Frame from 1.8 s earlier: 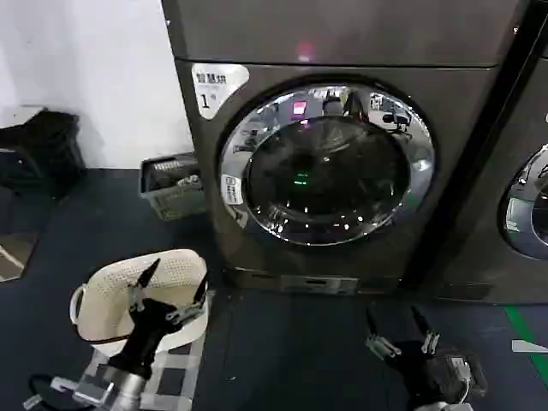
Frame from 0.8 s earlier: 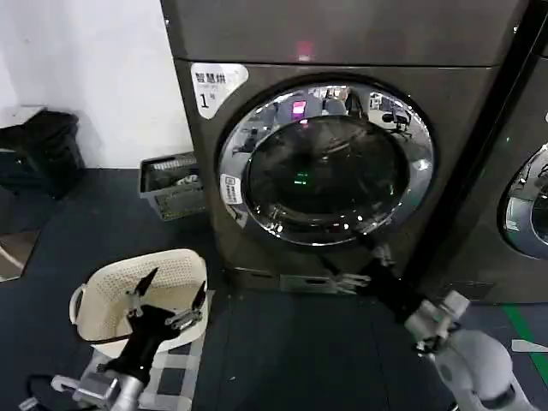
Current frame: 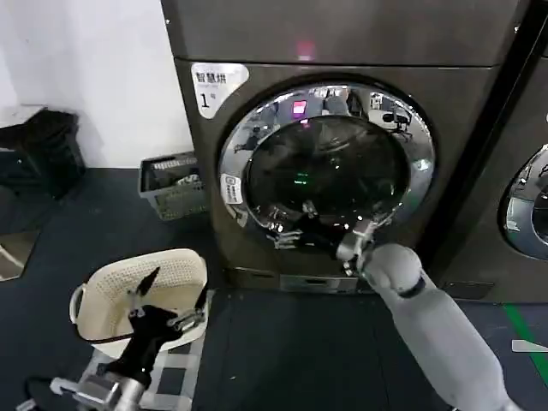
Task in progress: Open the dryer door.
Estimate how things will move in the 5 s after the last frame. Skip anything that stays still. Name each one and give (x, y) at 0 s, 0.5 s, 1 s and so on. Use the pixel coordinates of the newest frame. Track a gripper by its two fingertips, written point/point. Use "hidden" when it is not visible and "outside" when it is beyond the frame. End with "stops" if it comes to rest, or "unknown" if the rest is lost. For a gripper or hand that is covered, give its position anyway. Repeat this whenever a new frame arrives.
round chrome-rimmed dryer door: (326, 164) (326, 164) (326, 164) (325, 171) (325, 187) (332, 203) (340, 216) (349, 228) (359, 235) (379, 247) (425, 264)
left gripper: (159, 266)/(207, 282) (163, 265)/(210, 285) (164, 266)/(211, 287) (167, 267)/(211, 287) (140, 249)/(185, 259) (135, 215)/(176, 232) (184, 211)/(217, 233) (235, 211)/(260, 238) (285, 229)/(305, 260) (322, 243)/(342, 282) (364, 252)/(387, 296)
right gripper: (253, 229)/(287, 199) (233, 218)/(265, 187) (223, 215)/(252, 183) (218, 231)/(248, 196) (227, 273)/(249, 221) (247, 320)/(259, 259) (272, 357)/(280, 283) (303, 386)/(306, 303) (368, 357)/(370, 293) (415, 322)/(426, 270) outside

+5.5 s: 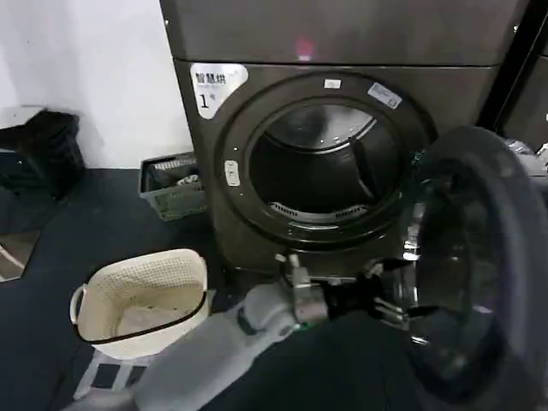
round chrome-rimmed dryer door: (481, 272) (507, 267) (516, 252) (519, 247) stops
left gripper: (413, 261)/(438, 308) (479, 264)/(512, 314) (471, 247)/(502, 292) (446, 246)/(476, 285) (441, 224)/(478, 266) (447, 197)/(504, 246) (401, 184)/(458, 234) (323, 191)/(362, 244) (248, 207)/(266, 266) (179, 217)/(182, 264) (138, 231)/(130, 274)

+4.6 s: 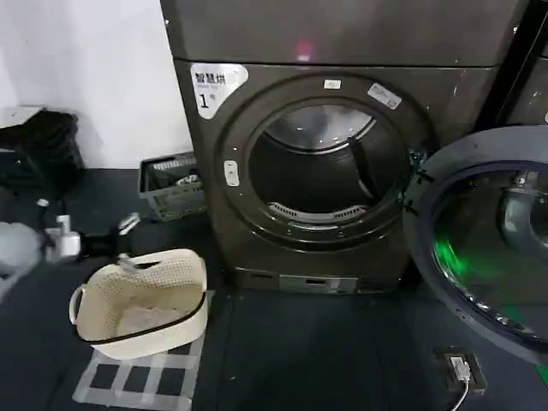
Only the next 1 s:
left gripper: (161, 219)/(161, 262) (130, 236)/(119, 278) (113, 246)/(96, 287)

